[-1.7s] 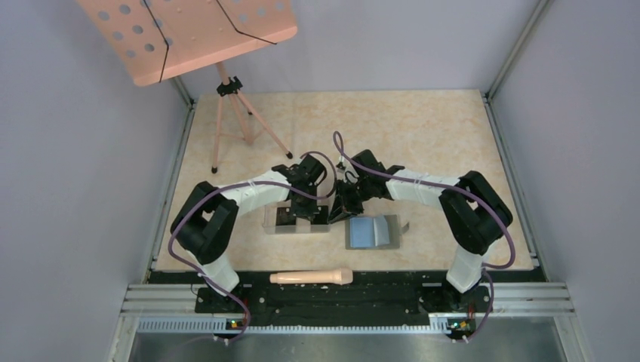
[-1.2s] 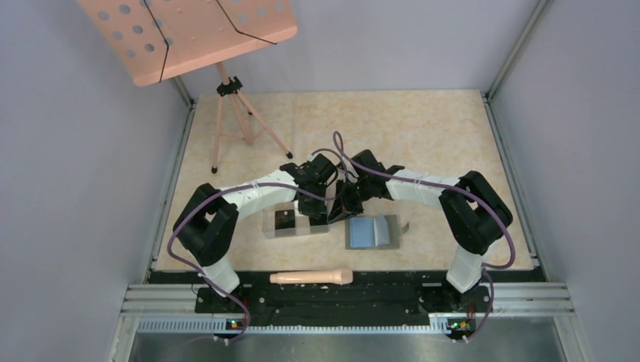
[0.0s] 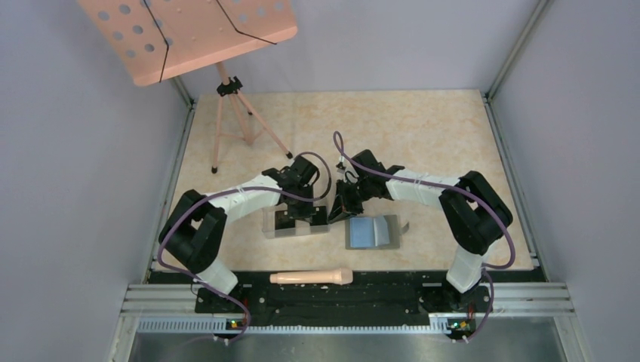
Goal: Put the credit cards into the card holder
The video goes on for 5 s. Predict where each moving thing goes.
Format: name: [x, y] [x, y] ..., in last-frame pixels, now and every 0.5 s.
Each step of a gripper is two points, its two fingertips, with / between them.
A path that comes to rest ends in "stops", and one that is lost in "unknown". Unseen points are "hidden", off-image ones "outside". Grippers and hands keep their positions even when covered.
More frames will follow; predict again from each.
black credit card: [316, 216] [316, 216] [316, 216] [316, 216] [316, 215] [316, 214] [316, 213] [315, 212] [312, 204] [322, 196] [339, 200]
robot's left gripper: [311, 220]/[311, 220] [307, 219]/[315, 218] [311, 224]/[311, 224] [311, 224]/[311, 224] [311, 221]/[312, 221] [312, 220]/[316, 219] [314, 218]/[318, 217] [318, 218]/[319, 218] [308, 203]/[308, 203] [319, 205]/[319, 205] [337, 204]/[337, 204]
robot's right gripper: [328, 222]/[329, 222] [328, 222]/[329, 222] [328, 222]/[329, 222] [328, 222]/[329, 222] [328, 222]/[329, 222] [328, 222]/[329, 222] [328, 222]/[329, 222] [328, 222]/[329, 222] [322, 209]/[335, 211] [348, 193]/[361, 196] [349, 199]/[351, 201]

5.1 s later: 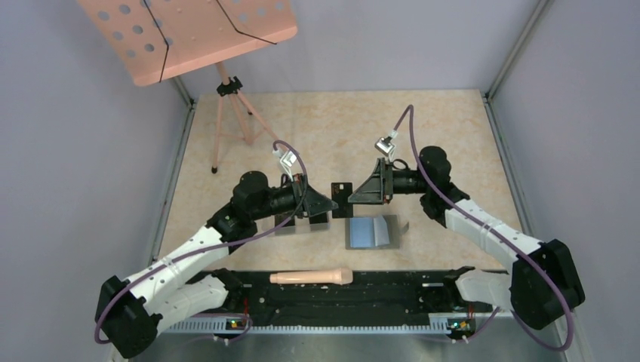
grey card holder with blue sleeves: [373, 232] [373, 232] [373, 232] [373, 232] [373, 232] [374, 233] [374, 233] [374, 234] [373, 236] [379, 236] [388, 235]
black credit card: [342, 200] [342, 199] [362, 212] [373, 220] [381, 227] [377, 228] [376, 230] [376, 233] [374, 235] [380, 235] [390, 234]
robot's left gripper: [337, 204]/[337, 204] [336, 205]/[339, 205] [334, 218]/[346, 214] [350, 221]/[358, 220] [345, 230]/[345, 230] [345, 232]/[345, 232] stops
robot's right gripper: [347, 198]/[348, 200] [340, 200]/[340, 200] [360, 214]/[360, 214] [374, 230]/[374, 230] [380, 229]/[381, 229] [375, 228]/[376, 228] [375, 231]/[376, 231] [374, 234]/[375, 234] [370, 236]/[370, 236] [371, 231]/[383, 236] [374, 232]/[392, 236]

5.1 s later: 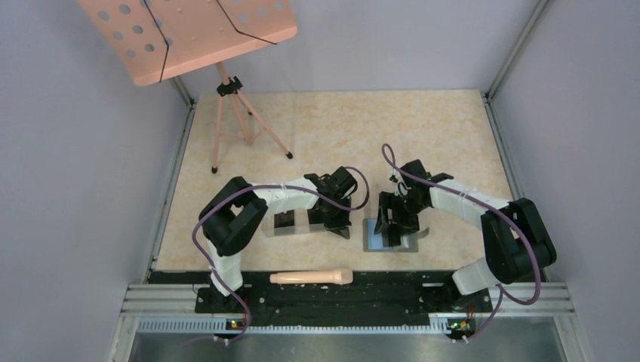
grey card holder with blue sleeves: [391, 235] [385, 235] [376, 236] stops
black credit card: [392, 234] [383, 234] [373, 235] [370, 235] [368, 235] stops
robot's left gripper: [348, 237]/[348, 237] [351, 233]/[355, 233] [350, 237]/[351, 237] [350, 237]/[350, 237] [341, 239]/[345, 239] [343, 241]/[343, 241] [344, 241]/[344, 241] [347, 230]/[352, 229] [354, 234]/[360, 233] stops
robot's right gripper: [376, 232]/[395, 235] [368, 233]/[387, 236] [365, 235]/[374, 236] [368, 235]/[384, 236] [368, 234]/[380, 235] [364, 234]/[370, 235] [359, 234]/[366, 236] [363, 231]/[374, 232] [371, 239]/[373, 239] stops

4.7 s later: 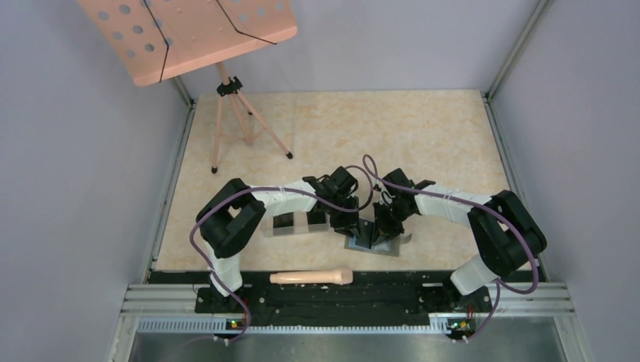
grey card holder with blue sleeves: [374, 237] [373, 238] [372, 238] [367, 236] [357, 232] stops
robot's left gripper: [355, 236]/[361, 235] [350, 232]/[360, 232] [355, 233]/[361, 233] [361, 234]/[361, 234] [354, 228]/[354, 228] [372, 236]/[381, 236] [358, 214]/[371, 214] [299, 211]/[309, 205] [302, 217]/[308, 214] [311, 215]/[314, 214] [303, 215]/[312, 213]
robot's right gripper: [373, 243]/[374, 243] [372, 243]/[373, 243] [372, 243]/[372, 243] [372, 242]/[372, 242] [370, 223]/[374, 223] [382, 213]/[385, 214] [372, 206]/[380, 208] [339, 208]/[351, 209] [322, 209]/[332, 211] [320, 213]/[324, 214] [320, 213]/[323, 214]

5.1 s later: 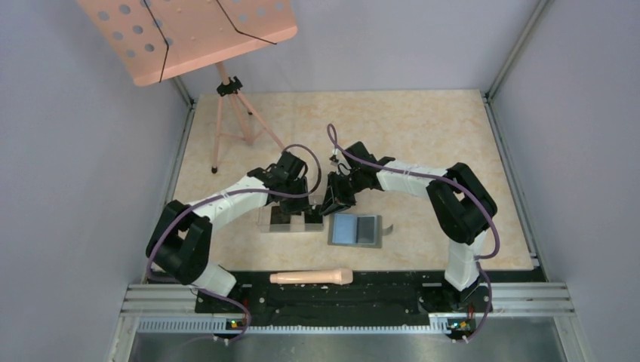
robot's left gripper: [301, 213]/[310, 212] [304, 224]/[308, 223] [304, 224]/[305, 224] [308, 219]/[308, 219] [301, 221]/[308, 221] [303, 221]/[303, 221] [304, 217]/[304, 217] [310, 214]/[313, 214] [308, 219]/[314, 218] [291, 224]/[299, 223] [304, 225]/[310, 224]

